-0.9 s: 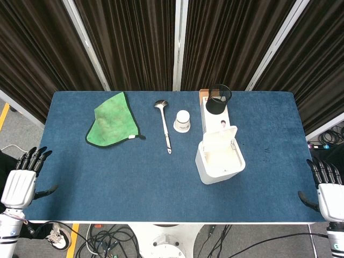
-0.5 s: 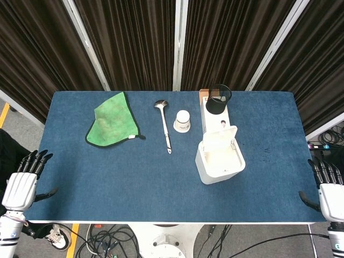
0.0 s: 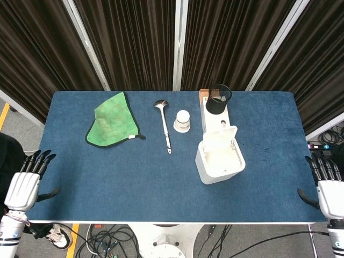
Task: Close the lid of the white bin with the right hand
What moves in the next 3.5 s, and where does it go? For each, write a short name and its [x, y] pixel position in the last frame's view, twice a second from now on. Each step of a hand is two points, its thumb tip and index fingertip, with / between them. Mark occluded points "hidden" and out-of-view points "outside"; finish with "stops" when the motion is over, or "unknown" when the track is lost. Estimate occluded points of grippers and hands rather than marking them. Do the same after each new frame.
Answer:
white bin lid: [219, 139] [219, 139] [219, 139] [220, 140] [220, 147] [221, 154] stops
right hand: [298, 189]/[305, 156] [262, 170]/[257, 137] [228, 147]/[214, 123] [224, 147]/[210, 124] [232, 160]/[216, 137] [235, 182]/[222, 155] [236, 188]/[225, 160] [253, 185]/[248, 155]

